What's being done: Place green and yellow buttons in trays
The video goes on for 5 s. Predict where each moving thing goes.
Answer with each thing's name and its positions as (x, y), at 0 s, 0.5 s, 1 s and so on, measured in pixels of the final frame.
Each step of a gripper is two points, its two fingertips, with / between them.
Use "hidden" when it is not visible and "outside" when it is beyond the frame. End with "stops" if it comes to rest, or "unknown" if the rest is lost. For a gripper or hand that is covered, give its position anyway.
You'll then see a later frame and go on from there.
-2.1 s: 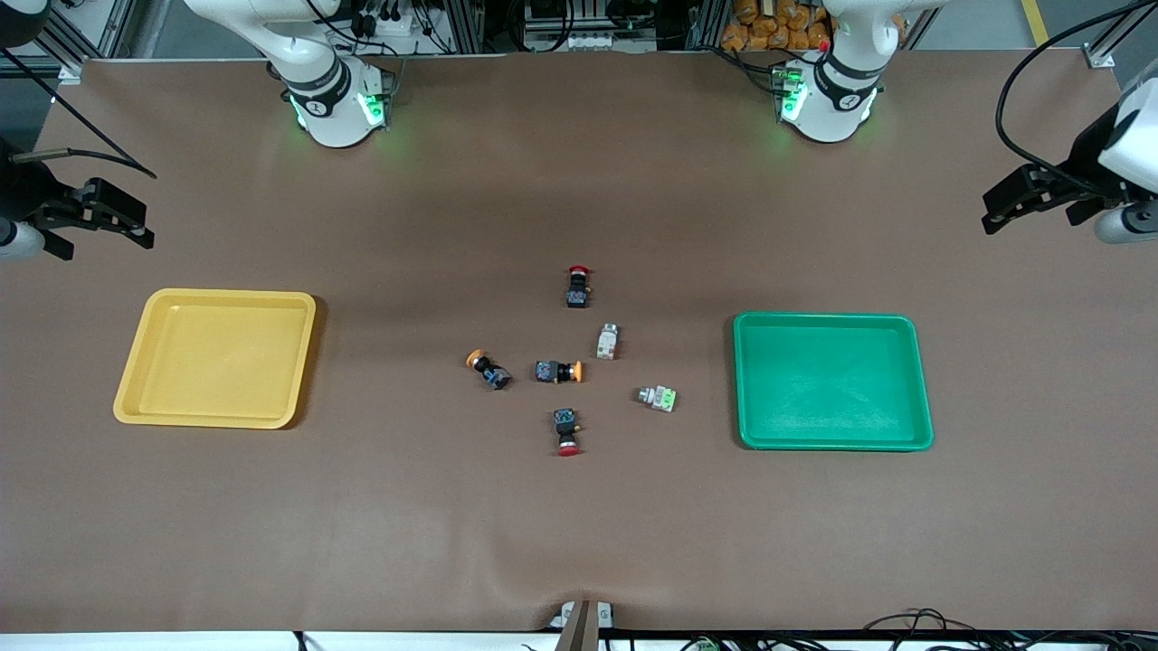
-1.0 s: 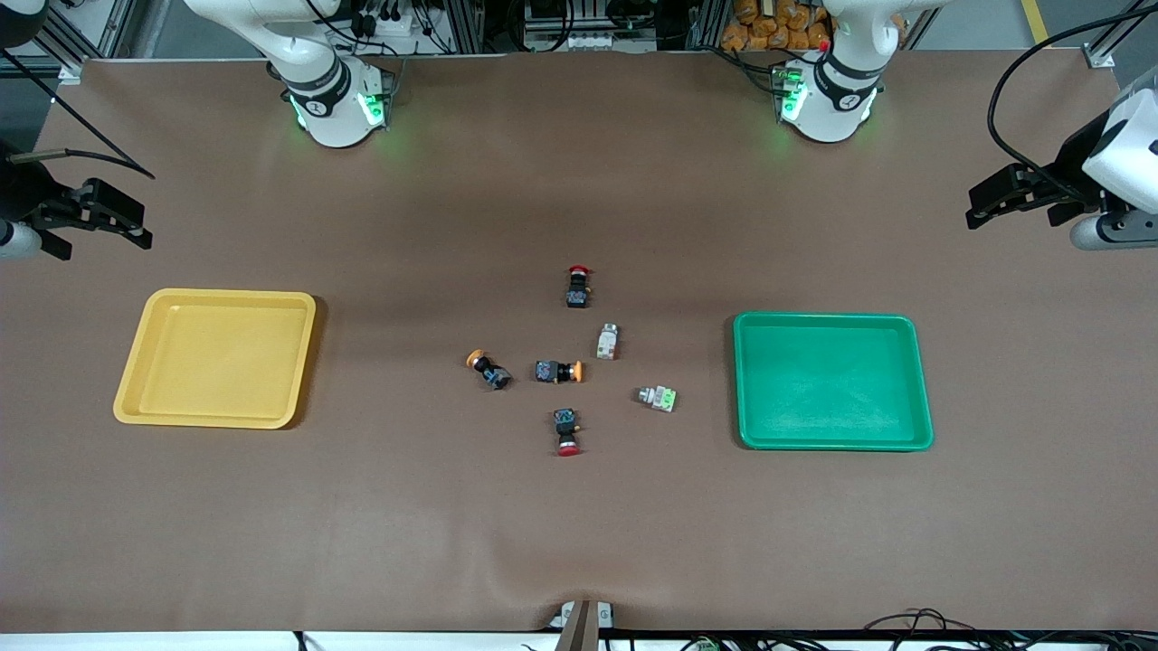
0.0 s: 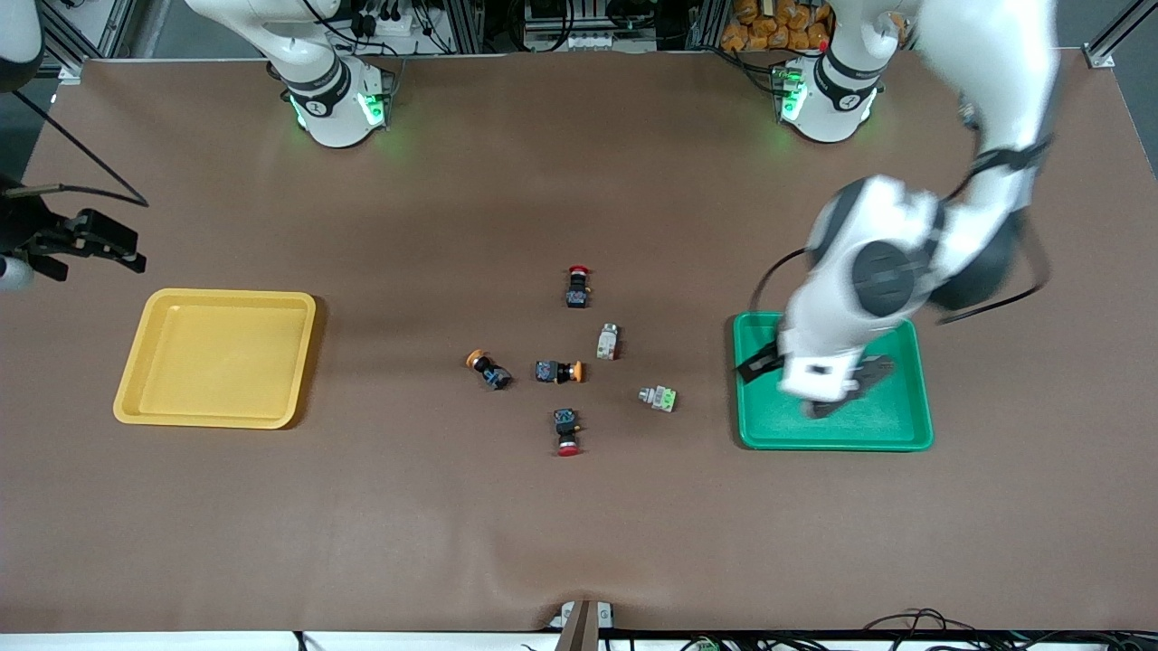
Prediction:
green button with white body: (657, 398) (657, 398) (687, 396) (732, 393) (778, 390) (840, 377) (859, 383) hidden hidden (859, 383) (859, 383)
robot's left gripper: (750, 374)/(796, 343) (664, 397)/(693, 358) (650, 413)/(672, 372) (652, 416)/(666, 390) (743, 419)/(757, 402) (836, 391)/(851, 375) (865, 397)/(887, 376) (754, 393)/(787, 359) (662, 379)/(682, 337) (622, 360)/(634, 316) (604, 355)/(617, 313)
robot's right gripper: (70, 274)/(142, 267) (65, 278)/(137, 271) (70, 275)/(141, 268) (124, 298)/(188, 290) (228, 307)/(292, 285) (315, 342)/(372, 315) (392, 368)/(439, 344) (459, 362)/(504, 338) (472, 384)/(513, 357) (472, 388)/(511, 360) (477, 390)/(505, 370)

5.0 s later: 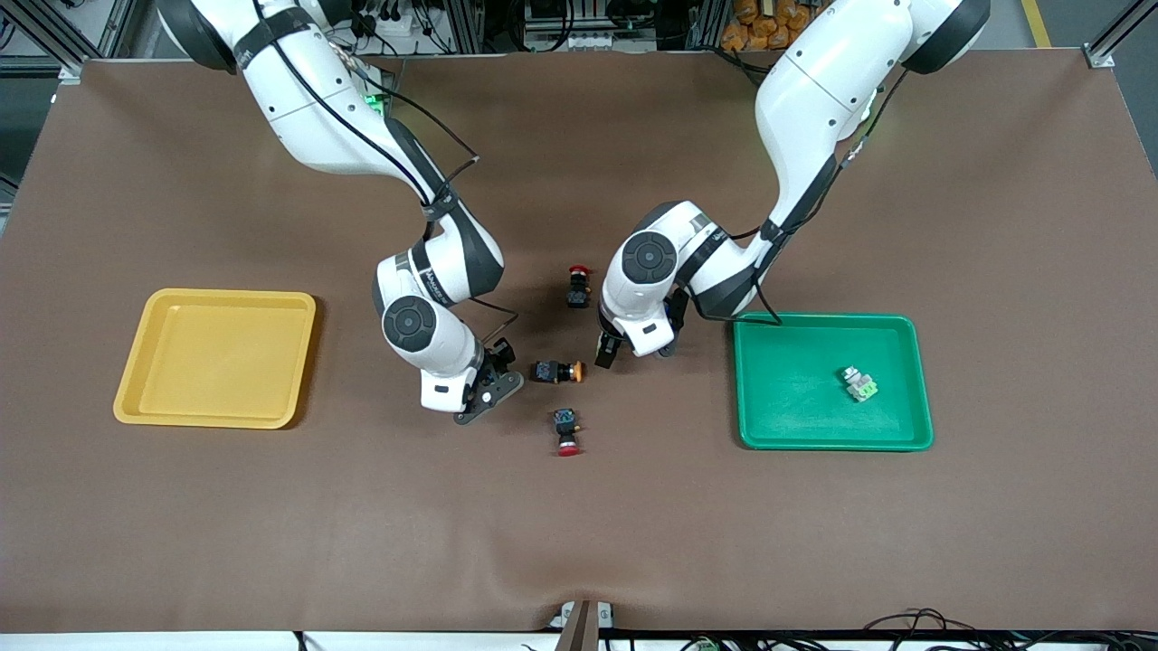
green button with white body: hidden hidden hidden (607, 346) (643, 375) hidden hidden hidden hidden (829, 345) (829, 345)
yellow button with black body: (487, 369) (466, 364) (354, 354) (252, 345) (192, 333) (184, 331) (188, 331) (197, 331) stops
robot's left gripper: (604, 355)/(617, 313) (603, 359)/(614, 320) (602, 372)/(613, 332) (603, 366)/(608, 347) (644, 397)/(651, 378) (770, 407)/(780, 389) (814, 404)/(826, 386) (820, 401)/(844, 365) (812, 398)/(847, 356) (831, 380)/(881, 346) (904, 319)/(973, 301)
robot's right gripper: (477, 391)/(505, 369) (466, 380)/(480, 370) (363, 376)/(380, 367) (256, 364)/(275, 358) (190, 346)/(209, 343) (179, 347)/(198, 345) (180, 339)/(198, 338) (191, 340)/(208, 340) (199, 344)/(219, 343) (184, 349)/(229, 343) (218, 341)/(264, 340)

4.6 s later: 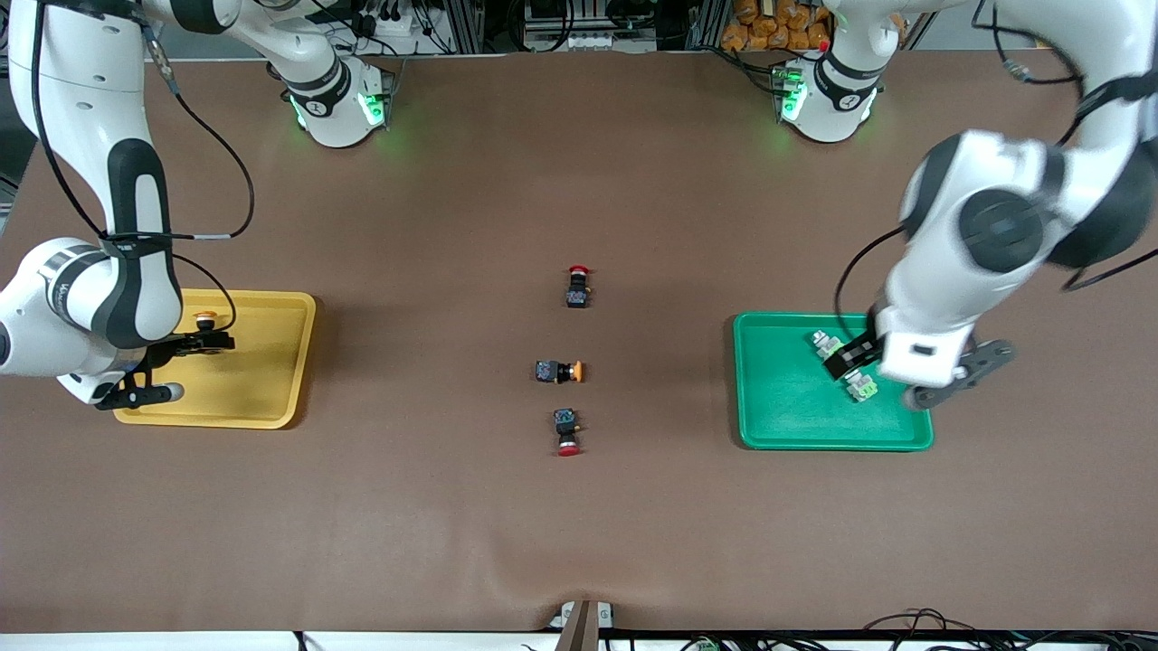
yellow button with black body: (559, 371) (559, 371) (559, 371) (559, 371) (559, 371) (559, 371) (559, 370) (559, 365) (539, 364) (458, 361) (373, 358)
robot's left gripper: (843, 371)/(896, 340) (921, 307)/(994, 290) (983, 259)/(1062, 252) (1001, 223)/(1084, 218) (998, 219)/(1080, 214) (996, 220)/(1078, 215) (996, 221)/(1078, 216) (986, 220)/(1068, 217) (989, 221)/(1071, 217) stops
robot's right gripper: (186, 350)/(231, 343) (237, 339)/(285, 340) (352, 317)/(400, 338) (438, 320)/(477, 351) (510, 323)/(538, 360) (526, 334)/(547, 375) (540, 338)/(559, 380) (553, 352)/(564, 375) (532, 350)/(542, 369) (453, 345)/(470, 361) (349, 348)/(370, 358)

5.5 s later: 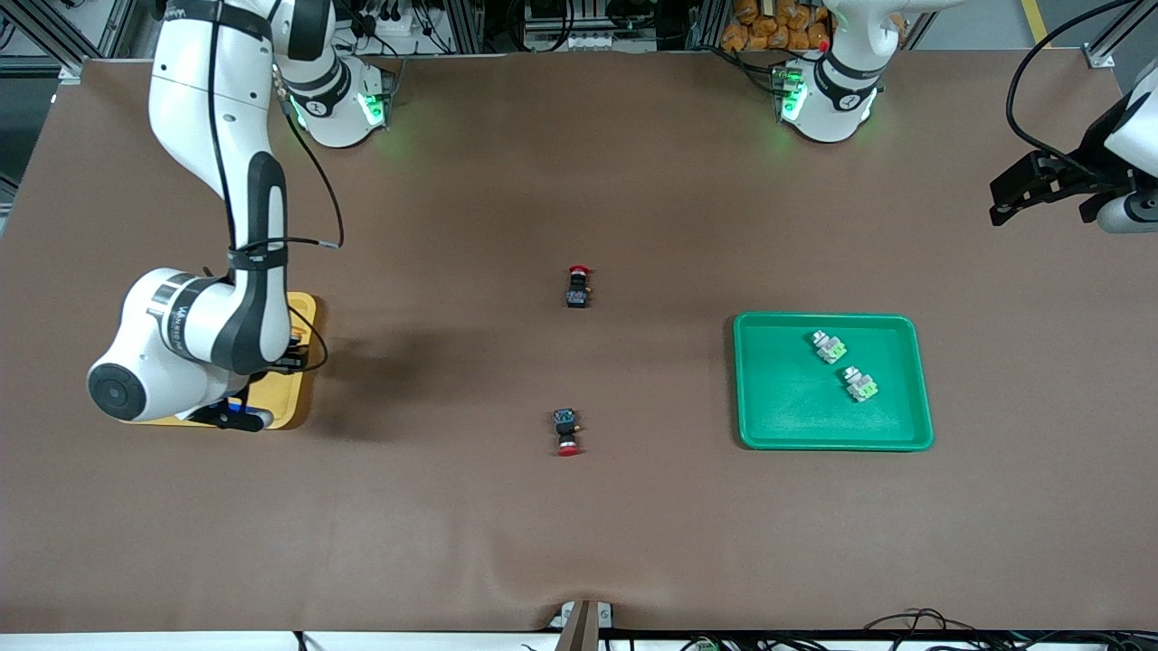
yellow button with black body: (286, 354) (278, 354) (269, 353) stops
robot's right gripper: (281, 346)/(303, 349) (242, 351)/(264, 351) (246, 350)/(267, 349) (248, 351)/(282, 350) (233, 375)/(278, 368) (184, 431)/(240, 416) (113, 454)/(168, 437) (61, 370)/(129, 367) (44, 274)/(120, 279) (78, 234)/(147, 240) (63, 236)/(139, 240)

